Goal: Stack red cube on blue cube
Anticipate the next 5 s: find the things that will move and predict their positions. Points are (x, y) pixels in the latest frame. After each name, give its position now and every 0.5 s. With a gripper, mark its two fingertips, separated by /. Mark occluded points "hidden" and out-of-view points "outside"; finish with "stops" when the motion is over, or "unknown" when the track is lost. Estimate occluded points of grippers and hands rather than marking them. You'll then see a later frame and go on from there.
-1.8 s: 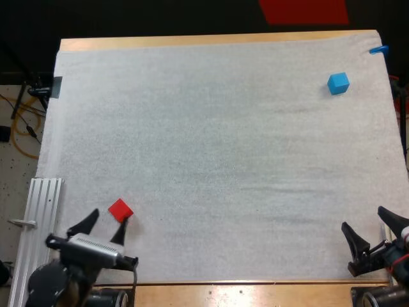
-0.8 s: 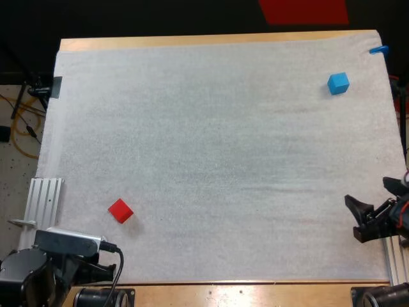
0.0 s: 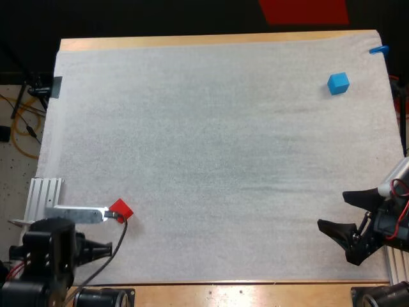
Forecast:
red cube: (121, 210) (121, 210) (121, 210) (121, 210) (146, 219) (171, 229) (190, 243) (206, 262) stops
robot's left gripper: (60, 236)/(75, 233) (68, 207)/(68, 207) (84, 201)/(84, 201) (98, 211)/(98, 211) (115, 205)/(115, 205) (154, 212)/(154, 212) (201, 237)/(201, 237) (190, 181)/(190, 181) (151, 179)/(151, 179) (117, 221)/(120, 222) (105, 233)/(124, 242)
robot's right gripper: (322, 227)/(342, 192) (322, 227)/(342, 192) (322, 227)/(342, 192) (322, 227)/(342, 192) (323, 225)/(344, 191) (324, 225)/(345, 191) (324, 224)/(345, 190) (324, 222)/(345, 188) (323, 219)/(345, 185) (321, 222)/(342, 187) (298, 212)/(315, 178)

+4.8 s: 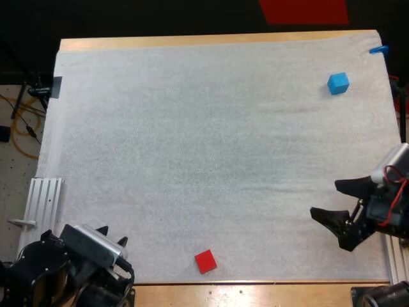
red cube: (206, 262) (206, 262) (206, 262) (206, 262) hidden hidden hidden (242, 182) (314, 104) (342, 74) (343, 71)
robot's left gripper: (105, 233)/(124, 241) (105, 233)/(124, 242) (105, 233)/(124, 242) (105, 233)/(124, 242) (107, 234)/(126, 243) (107, 234)/(126, 244) (107, 234)/(126, 244) (122, 221)/(140, 233) (132, 201)/(150, 212) stops
robot's right gripper: (315, 216)/(334, 181) (260, 225)/(272, 190) (222, 242)/(238, 211) (199, 251)/(220, 226) (191, 269)/(211, 244) (195, 272)/(214, 248) (202, 260)/(213, 244) (235, 183)/(248, 169) (308, 111)/(327, 101) (341, 72)/(360, 65) (344, 60)/(362, 56)

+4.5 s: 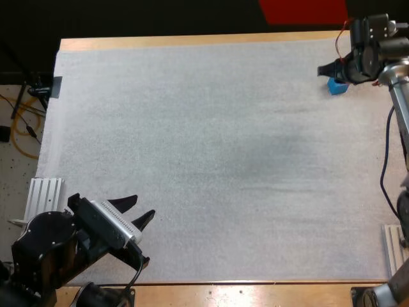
robot's left gripper: (134, 202)/(152, 214) (134, 202)/(152, 214) (134, 202)/(152, 213) (134, 202)/(152, 213) (135, 202)/(152, 212) (149, 151)/(167, 160) (101, 95)/(121, 97) (68, 102)/(89, 102) (58, 122)/(82, 123) (72, 190)/(96, 194) (80, 222)/(103, 226)
robot's right gripper: (341, 72)/(360, 65) (344, 60)/(362, 56) (339, 68)/(356, 64) (336, 69)/(353, 65) (333, 61)/(361, 55) (352, 11)/(384, 4) (357, 29)/(390, 19) (371, 56)/(407, 46) outside outside (400, 205)/outside

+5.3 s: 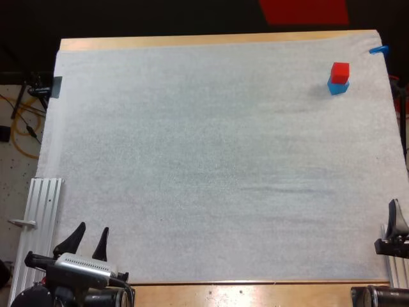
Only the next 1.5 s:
robot's left gripper: (83, 229)/(106, 232) (87, 218)/(107, 219) stops
robot's right gripper: (392, 208)/outside (374, 210)/outside (370, 215)/(408, 206) (370, 215)/(408, 206)

